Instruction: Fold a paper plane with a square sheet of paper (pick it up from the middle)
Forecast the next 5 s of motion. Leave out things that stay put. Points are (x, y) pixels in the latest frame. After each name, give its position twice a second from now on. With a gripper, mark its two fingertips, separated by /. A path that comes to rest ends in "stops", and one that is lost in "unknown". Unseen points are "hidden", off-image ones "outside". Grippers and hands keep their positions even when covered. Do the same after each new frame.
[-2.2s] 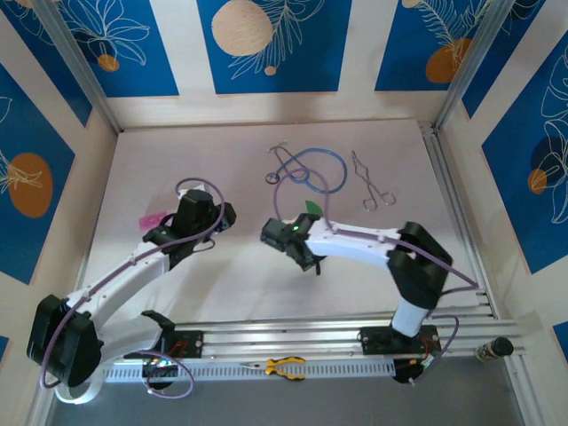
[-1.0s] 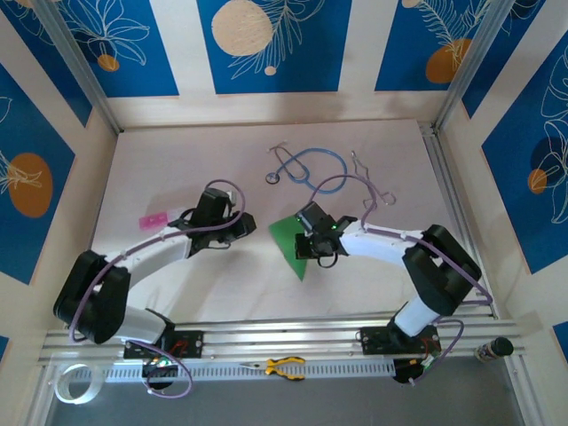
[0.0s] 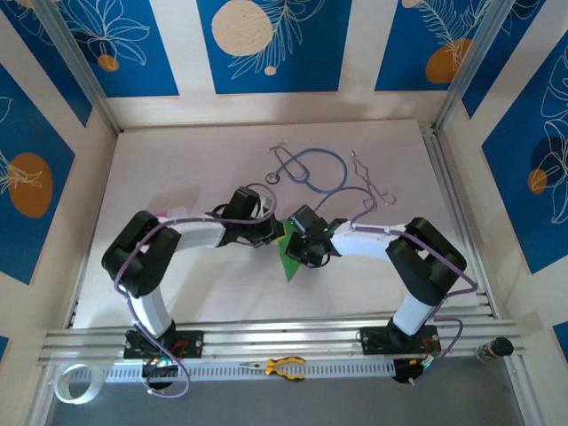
robot's right gripper: (294, 256)/(295, 257) (293, 258)/(295, 259) (311, 243)/(316, 247) (308, 248)/(314, 252) (306, 248)/(311, 252) (303, 241)/(307, 244) (305, 244)/(305, 244) (308, 248)/(308, 248) (306, 246)/(309, 248) stops

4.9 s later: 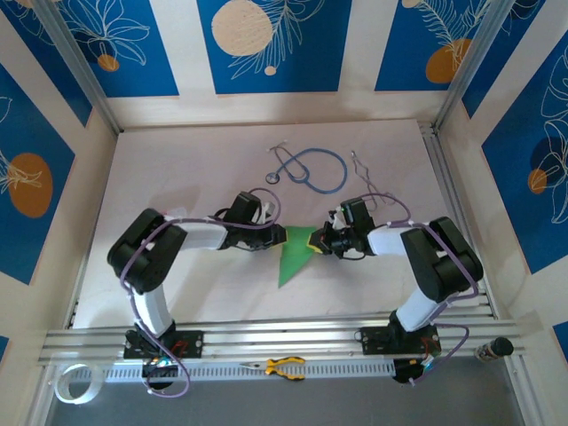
green folded paper: (297, 248) (300, 244) (300, 244) (300, 244) (300, 243) (300, 242) (301, 244) (304, 247) (306, 246) stops
robot's left gripper: (283, 241)/(287, 240) (284, 248)/(293, 252) (290, 260)/(299, 270) (292, 264)/(299, 272) (291, 262)/(297, 270) (290, 263)/(293, 266) (291, 264)/(292, 265) (293, 265)/(294, 266) (296, 264)/(297, 264) (301, 266)/(301, 266) (304, 266)/(304, 266)
robot's right gripper: (309, 244)/(309, 244) (312, 241)/(312, 241) (311, 241)/(312, 242) (311, 241)/(311, 241) (310, 238)/(310, 239) (309, 238)/(309, 239) (311, 239)/(312, 241) (324, 231)/(331, 239) (324, 237)/(331, 244) (318, 241)/(324, 247) (317, 246)/(319, 247)

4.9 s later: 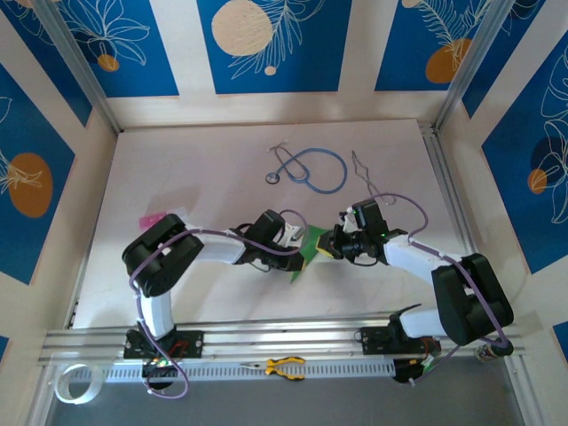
robot's right gripper: (317, 246)/(319, 248) (317, 248)/(318, 248) (314, 248)/(315, 249) (310, 247)/(310, 247) stops

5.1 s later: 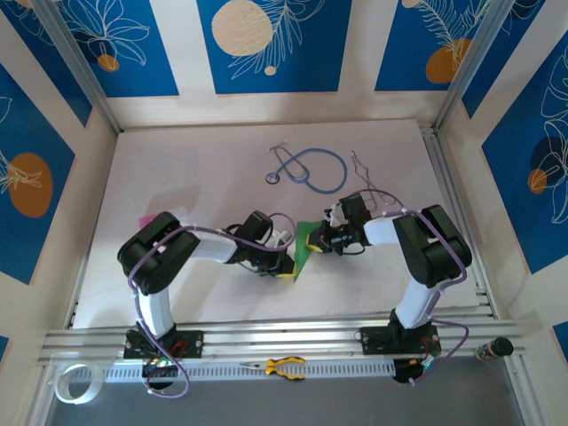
robot's left gripper: (294, 274)/(295, 274) (293, 271)/(294, 270) (291, 265)/(293, 264) (309, 255)/(309, 255) (307, 265)/(308, 265) (302, 270)/(302, 270) (295, 277)/(296, 277) (291, 285)/(291, 285) (302, 271)/(303, 271) (304, 258)/(305, 258) (297, 259)/(297, 259)

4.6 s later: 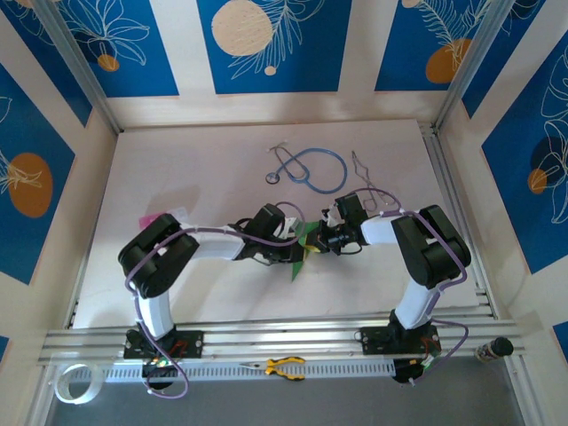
robot's left gripper: (303, 258)/(304, 258) (297, 259)/(297, 259) (295, 264)/(295, 264) (294, 266)/(295, 266) (294, 266)/(294, 266) (294, 266)/(294, 267) (294, 266)/(294, 267) (294, 267)/(294, 267) (287, 266)/(287, 266) (308, 256)/(309, 256) (304, 266)/(305, 266)
robot's right gripper: (305, 245)/(305, 246) (304, 245)/(306, 246) (316, 232)/(317, 232) (306, 250)/(306, 250) (308, 248)/(309, 249) (319, 238)/(319, 238) (328, 226)/(329, 227) (310, 238)/(310, 239) (313, 243)/(313, 243) stops

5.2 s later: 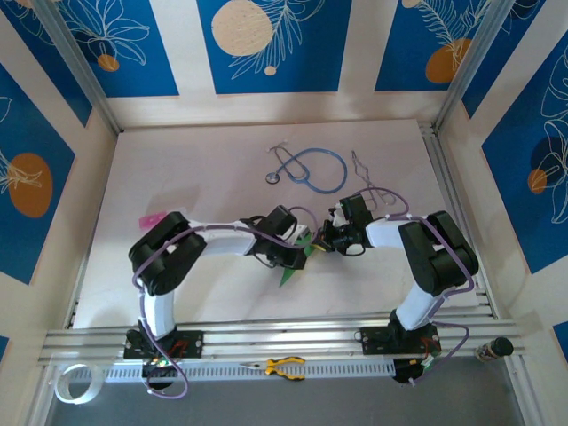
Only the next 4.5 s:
robot's left gripper: (302, 268)/(303, 268) (285, 281)/(286, 282) (299, 260)/(302, 261) (297, 267)/(298, 268) (299, 267)/(299, 268) (300, 267)/(302, 267) (289, 251)/(295, 251) (282, 261)/(287, 261) (284, 262)/(288, 261) (287, 262)/(291, 262)
robot's right gripper: (312, 243)/(313, 244) (312, 244)/(312, 244) (311, 244)/(312, 244) (311, 244)/(312, 244) (311, 239)/(312, 240) (324, 228)/(325, 229) (319, 242)/(323, 244) (316, 247)/(320, 249) (311, 256)/(315, 258) (307, 260)/(311, 262)

